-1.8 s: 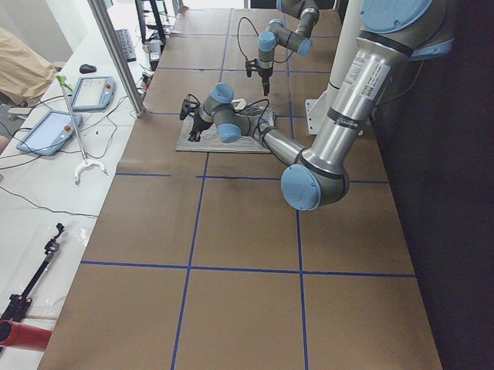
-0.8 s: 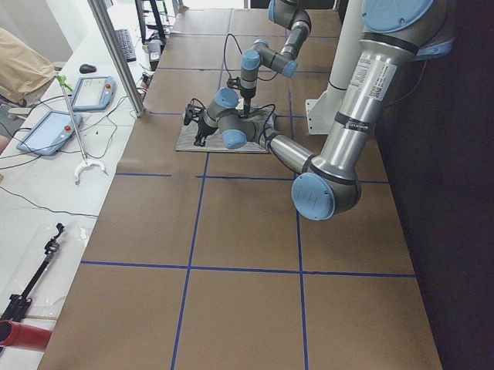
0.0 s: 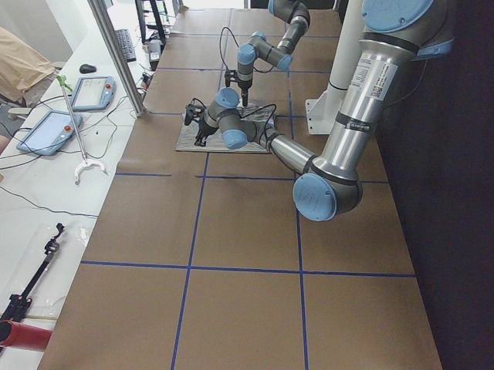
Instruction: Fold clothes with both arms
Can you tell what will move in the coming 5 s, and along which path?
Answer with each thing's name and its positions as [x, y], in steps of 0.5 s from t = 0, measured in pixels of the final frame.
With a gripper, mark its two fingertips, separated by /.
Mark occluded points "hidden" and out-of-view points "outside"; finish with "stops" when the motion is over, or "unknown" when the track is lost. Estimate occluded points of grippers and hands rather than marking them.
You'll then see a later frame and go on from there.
robot's left gripper: [197, 145]/[198, 140] [197, 142]/[199, 137] [199, 143]/[201, 137] [200, 142]/[201, 137] [199, 141]/[201, 135] [200, 136]/[201, 130] stops
robot's right gripper: [246, 105]/[245, 92] [242, 99]/[241, 87] [229, 112]/[231, 99] [228, 114]/[230, 102] [228, 103]/[230, 91] [235, 100]/[239, 90] [253, 108]/[259, 102] [261, 110]/[267, 104] [265, 111]/[271, 105] stops

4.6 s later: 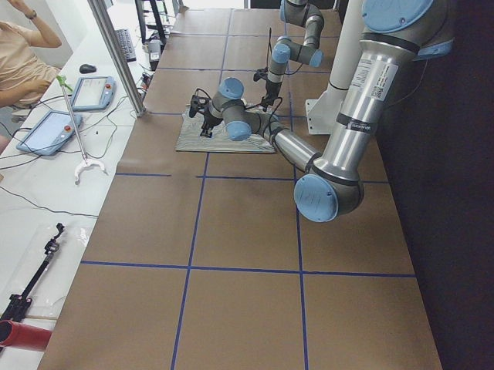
striped shirt: [226, 129] [226, 129] [226, 129] [227, 128] [230, 126] [233, 123] stops
robot's left gripper: [203, 136]/[204, 129] [203, 136]/[204, 129] [202, 135]/[204, 128] [202, 135]/[204, 128] [204, 133]/[205, 126] [241, 125]/[239, 113] [274, 137]/[269, 123] [280, 142]/[276, 131] [284, 141]/[281, 133] [285, 140]/[282, 134] [286, 139]/[285, 135]
robot's right gripper: [266, 112]/[272, 107] [265, 115]/[271, 110] [266, 116]/[271, 112] [269, 113]/[269, 113] [269, 108]/[270, 108] [271, 101]/[271, 100] stops

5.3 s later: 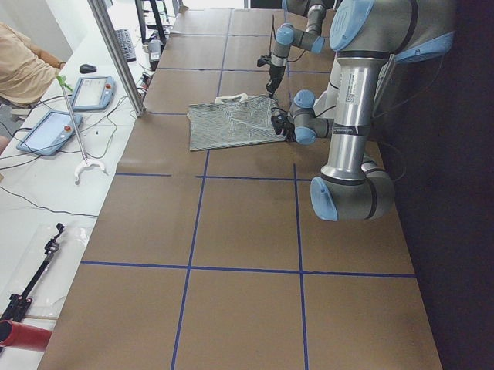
robot's left gripper: [286, 140]/[285, 136] [287, 142]/[285, 135] [286, 137]/[286, 135] [286, 127]/[286, 127] [287, 111]/[287, 111] [257, 107]/[257, 107] [237, 117]/[237, 117] [209, 130]/[209, 128] [205, 127]/[204, 120] [226, 118]/[226, 118] [228, 123]/[228, 123]
robot's right gripper: [272, 99]/[272, 98] [272, 98]/[272, 98] [272, 98]/[272, 98] [273, 95]/[274, 95] [279, 81]/[279, 81] [245, 84]/[246, 83] [222, 92]/[222, 92] [202, 100]/[207, 98] [192, 93]/[204, 89] [198, 90]/[209, 86] [201, 92]/[212, 88]

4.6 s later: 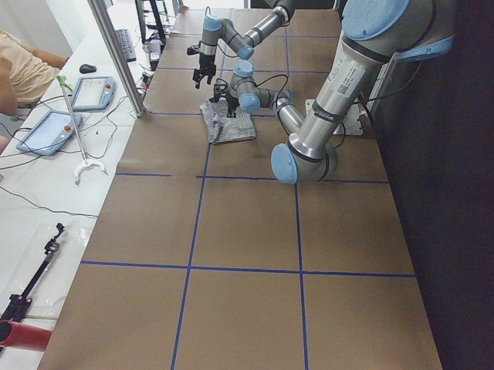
robot's left gripper: [228, 118]/[228, 118] [227, 124]/[227, 123] [194, 125]/[194, 125] [179, 127]/[179, 127] [180, 132]/[180, 132] [184, 135]/[184, 135] [185, 140]/[185, 140] [173, 159]/[173, 159] [152, 191]/[152, 191] [155, 205]/[159, 199] [186, 228]/[195, 204]
robot's right gripper: [199, 90]/[209, 86] [202, 92]/[212, 88] [208, 96]/[217, 91] [216, 104]/[225, 99] [221, 110]/[224, 108] [206, 110]/[206, 110] [184, 95]/[184, 95] [191, 62]/[191, 62] [206, 26]/[206, 26] [224, 14]/[224, 10] [231, 6]/[230, 0]

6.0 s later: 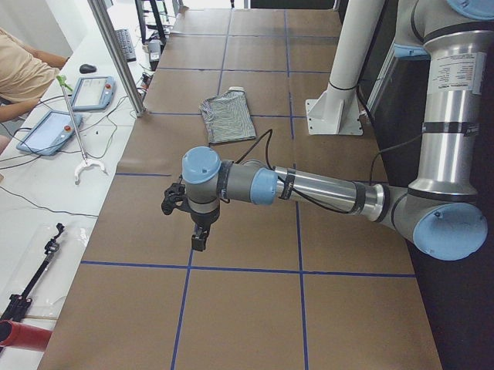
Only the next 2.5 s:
robot's left gripper: [205, 246]/[215, 220] [225, 257]/[233, 230] [227, 259]/[234, 232] [229, 260]/[235, 232] [226, 266]/[232, 238] [222, 261]/[228, 234]
robot's right gripper: [235, 12]/[234, 6] [235, 13]/[234, 7] [235, 12]/[234, 6] [238, 6]/outside [245, 5]/outside [245, 6]/outside

